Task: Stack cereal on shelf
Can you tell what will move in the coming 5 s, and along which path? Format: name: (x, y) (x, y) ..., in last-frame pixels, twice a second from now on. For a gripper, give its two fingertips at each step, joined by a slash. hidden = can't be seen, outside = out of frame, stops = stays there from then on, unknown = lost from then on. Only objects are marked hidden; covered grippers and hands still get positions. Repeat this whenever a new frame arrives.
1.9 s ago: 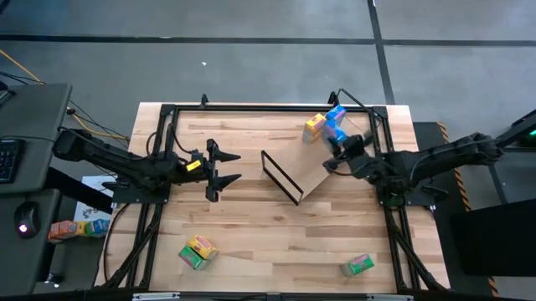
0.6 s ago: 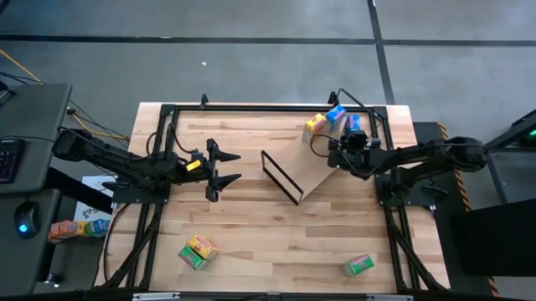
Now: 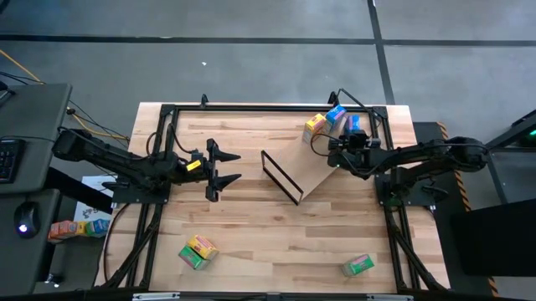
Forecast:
robot's left gripper: (241, 158)/(242, 175) (241, 158)/(242, 175) (241, 158)/(242, 175) (242, 158)/(242, 175) (242, 158)/(242, 175) (242, 158)/(242, 175) (242, 159)/(243, 176) (241, 159)/(242, 175) (226, 155)/(226, 172) (222, 153)/(222, 170) (222, 153)/(222, 170)
robot's right gripper: (345, 128)/(355, 129) (342, 132)/(354, 131) (340, 138)/(352, 135) (336, 144)/(347, 141) (333, 146)/(344, 144) (331, 149)/(341, 145) (332, 155)/(343, 150) (309, 173)/(314, 163) (312, 165)/(313, 150) (312, 167)/(312, 153) (321, 216)/(317, 201)

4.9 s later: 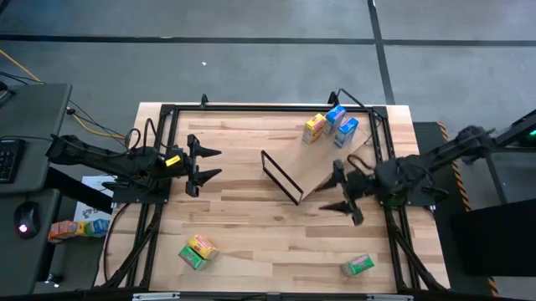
robot's right gripper: (319, 208)/(314, 193) (328, 244)/(326, 228) (342, 275)/(341, 261) (344, 279)/(343, 264) (359, 272)/(357, 262) (354, 270)/(352, 260) (352, 270)/(351, 258) (356, 276)/(356, 256) (360, 277)/(355, 256) stops

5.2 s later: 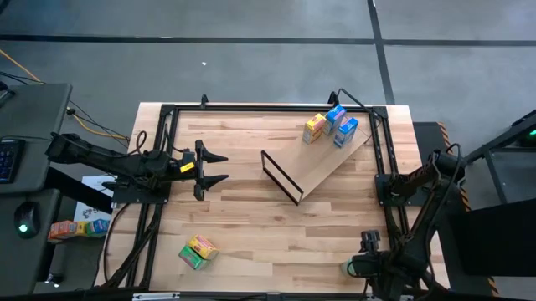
green cereal box: (356, 266) (355, 267) (355, 268) (355, 267) (352, 263) (322, 201) hidden hidden hidden hidden hidden
robot's right gripper: (363, 273)/(360, 254) (357, 274)/(356, 255) (352, 278)/(351, 259) (357, 274)/(355, 258) (353, 265)/(353, 260) (322, 214)/(322, 210) (304, 150)/(303, 145) (294, 153)/(292, 149) (292, 149)/(290, 146) (291, 151)/(288, 147) (293, 152)/(288, 141)

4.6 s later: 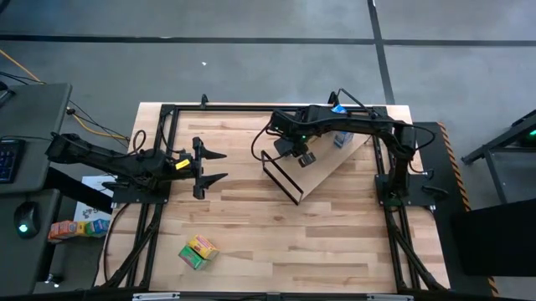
robot's left gripper: (227, 157)/(228, 174) (227, 157)/(228, 174) (227, 157)/(228, 174) (227, 157)/(228, 174) (227, 157)/(228, 174) (227, 157)/(229, 174) (228, 158)/(228, 175) (226, 197)/(220, 214) (210, 235)/(200, 250) stops
robot's right gripper: (291, 151)/(288, 146) (294, 151)/(288, 140) (307, 145)/(303, 132) (322, 153)/(322, 140) (318, 152)/(320, 141) (332, 159)/(336, 148) (315, 179)/(318, 168) (318, 175)/(322, 163) (317, 177)/(320, 165) stops

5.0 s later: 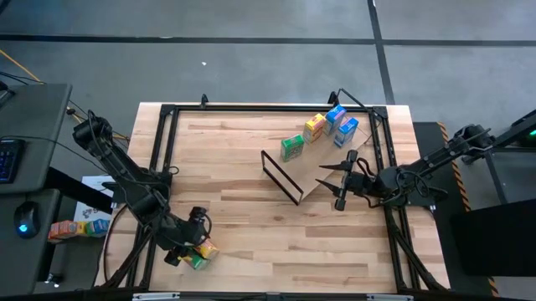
yellow cereal box: (204, 247) (205, 246) (206, 245) (207, 243) (218, 230) (256, 159) (282, 151) (308, 143) (323, 140) (323, 143) (323, 145)
green cereal box: (194, 258) (190, 266) (186, 274) stops
robot's left gripper: (209, 239)/(201, 254) (210, 238)/(203, 253) (213, 236)/(206, 250) (213, 236)/(209, 243) (226, 225)/(223, 231) (256, 152)/(257, 161) (300, 113)/(302, 120) (317, 118)/(320, 123) (321, 134)/(324, 139) (321, 137)/(324, 142) (318, 142)/(321, 148)
robot's right gripper: (316, 179)/(319, 167) (316, 179)/(319, 167) (316, 179)/(319, 167) (316, 179)/(319, 168) (316, 179)/(319, 168) (317, 177)/(320, 165) (325, 176)/(329, 163) (330, 187)/(334, 174) stops

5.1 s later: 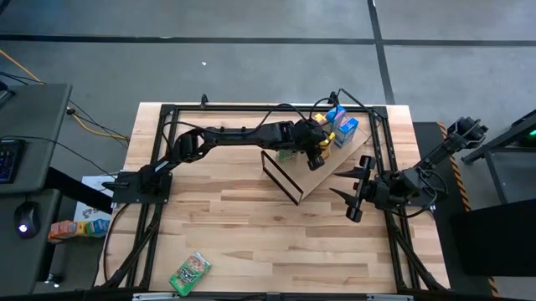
robot's left gripper: (319, 142)/(322, 149) (322, 138)/(327, 149) (315, 119)/(320, 132) (290, 124)/(290, 125) (245, 132)/(245, 132) (240, 144)/(240, 145) (240, 145)/(240, 145) (240, 145)/(240, 145) (240, 145)/(240, 145) (252, 122)/(252, 122) (270, 123)/(270, 123)
robot's right gripper: (331, 188)/(335, 175) (331, 188)/(335, 175) (331, 188)/(334, 175) (330, 168)/(336, 158) (320, 177)/(320, 176) (335, 162)/(335, 162) (333, 153)/(333, 153) (334, 149)/(334, 149) (331, 152)/(331, 152) (323, 153)/(323, 153) (320, 163)/(320, 163)

